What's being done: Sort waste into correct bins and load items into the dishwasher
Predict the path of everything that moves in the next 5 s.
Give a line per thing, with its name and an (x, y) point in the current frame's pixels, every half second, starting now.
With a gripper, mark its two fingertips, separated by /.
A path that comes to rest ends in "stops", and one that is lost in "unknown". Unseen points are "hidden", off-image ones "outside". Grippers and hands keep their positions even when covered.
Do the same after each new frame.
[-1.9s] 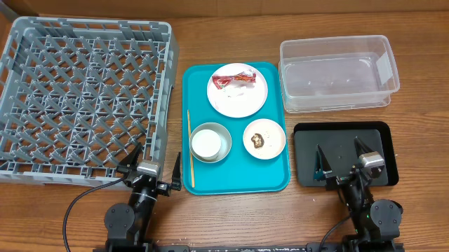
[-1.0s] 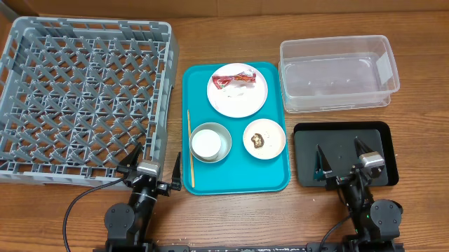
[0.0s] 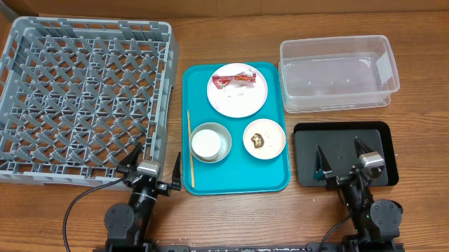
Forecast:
white plate: (237, 90) (237, 90) (237, 90) (237, 90) (237, 90) (237, 90) (237, 90) (237, 90) (237, 90) (244, 92) (250, 94)
robot's left gripper: (142, 144)/(179, 153) (142, 144)/(179, 153) (142, 144)/(179, 153) (142, 144)/(179, 153) (142, 149)/(178, 155) (137, 154)/(174, 159) (131, 156)/(171, 159) (123, 170)/(163, 168) (118, 172)/(158, 164) (112, 175)/(151, 162) (112, 175)/(151, 162)
robot's right gripper: (317, 146)/(354, 139) (317, 146)/(354, 139) (317, 146)/(354, 139) (317, 146)/(354, 139) (318, 146)/(351, 141) (323, 138)/(358, 137) (319, 112)/(355, 118) (284, 106)/(318, 107) (222, 87)/(253, 80) (212, 105)/(235, 99) (224, 106)/(227, 106)

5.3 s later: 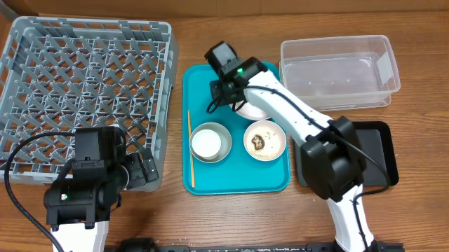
red wrapper: hidden hidden hidden hidden hidden (268, 101) (266, 102) (274, 94) (306, 75) (328, 81) (328, 80)
crumpled white tissue: hidden hidden hidden hidden hidden (250, 97) hidden (255, 107) hidden (309, 85) (309, 85)
white plate: (254, 94) (255, 92) (252, 97) (249, 99) (246, 101) stops
robot's right gripper: (227, 93)/(227, 93) (227, 87)/(227, 87) (220, 97)/(224, 96) (214, 97)/(232, 93) (255, 71)/(277, 68) (250, 86)/(273, 83) (251, 99)/(261, 96) (260, 91)/(260, 91) (310, 54)/(327, 60) (315, 58)/(345, 68) (318, 88)/(351, 97)

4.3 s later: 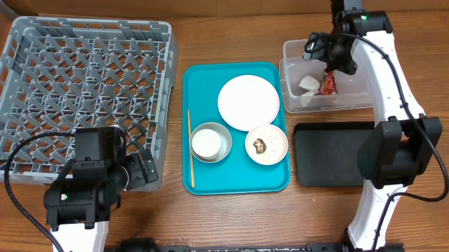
small pink bowl: (267, 144) (267, 144) (267, 144) (267, 144) (266, 145) (266, 147) (269, 151) (270, 154) (269, 143) (294, 125) (310, 135)
brown food scrap: (260, 146) (260, 146) (260, 146) hidden hidden hidden hidden hidden hidden (288, 126) (311, 135)
white rice: (267, 146) (267, 146) (267, 146) (267, 146) (266, 146) (266, 148) (269, 152) (270, 155) (269, 145) (295, 127) (314, 139)
robot's right gripper: (309, 57)/(338, 67) (326, 74)/(357, 84) (303, 113)/(335, 117) (242, 147)/(261, 142) (240, 153)/(248, 151) (247, 157)/(250, 157) (244, 158)/(254, 157) (246, 160)/(250, 160) (249, 148)/(249, 148) (276, 118)/(276, 118) (299, 123)/(299, 123)

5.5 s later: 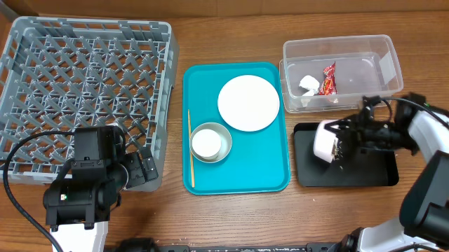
small pink bowl: (326, 141) (335, 136) (343, 131) (341, 135) (337, 141) (335, 142) (333, 142) (339, 127) (349, 103) hidden (237, 99)
brown food scrap: (337, 150) (348, 153) (359, 157) (361, 157) (361, 157) (361, 157) (361, 157) (361, 157) (361, 157) (361, 157) hidden
white rice: (337, 148) (342, 151) (347, 153) (348, 153) (348, 153) (348, 153) (348, 153) (348, 153) (348, 153) (348, 153) hidden
robot's right gripper: (326, 128)/(326, 128) (352, 119)/(352, 119) (354, 117)/(354, 117) (354, 117)/(354, 117) (340, 131)/(340, 131) (337, 135)/(337, 135) (334, 133)/(334, 133) (348, 113)/(348, 114) (362, 83)/(362, 83) (273, 78)/(273, 78) (228, 100)/(228, 100)

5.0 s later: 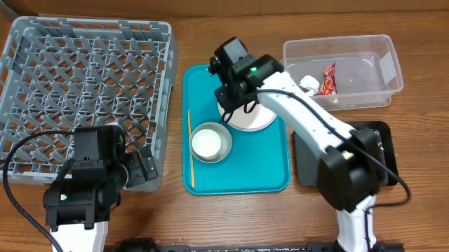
white cup: (206, 143) (206, 143) (207, 145) (208, 147) (215, 115) (241, 86) (220, 98) (216, 99) (216, 99) (217, 99) (214, 95)
robot's left gripper: (110, 172)/(149, 160) (110, 173)/(149, 160) (110, 172)/(149, 160) (110, 172)/(149, 159) (113, 168)/(152, 157) (169, 109)/(198, 115) (208, 99)/(226, 119) (217, 100)/(230, 120) (218, 97)/(231, 118) (217, 100)/(228, 117) (211, 97)/(223, 112)
robot's right gripper: (228, 100)/(228, 100) (226, 116)/(236, 110) (219, 115)/(232, 110) (219, 149)/(221, 149) (233, 109)/(233, 109) (252, 94)/(252, 94) (229, 105)/(229, 105) (226, 108)/(226, 108) (227, 109)/(227, 109) (226, 108)/(226, 108) (227, 106)/(230, 108)

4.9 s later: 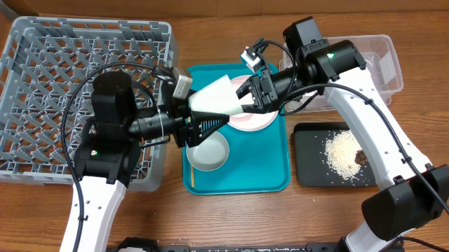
white cup: (216, 97) (206, 90) (213, 99) (207, 102) (203, 104) (203, 103) (203, 103) (203, 103) (204, 103) (205, 103) (206, 107)
robot's left gripper: (215, 100)/(226, 115) (197, 99)/(213, 109) (189, 105)/(200, 110) (177, 114)/(195, 120) (173, 117)/(196, 124) (142, 132)/(170, 129) (135, 130)/(165, 126) (141, 101)/(174, 104) (181, 88)/(206, 100) (188, 94)/(210, 104) (195, 92)/(215, 103)
robot's right gripper: (227, 108)/(228, 109) (237, 108)/(246, 110) (259, 106)/(272, 109) (268, 105)/(282, 108) (263, 97)/(281, 98) (247, 91)/(269, 84) (230, 93)/(250, 86) (259, 98)/(280, 98) (292, 92)/(317, 97) (293, 95)/(318, 99) (294, 97)/(319, 102)

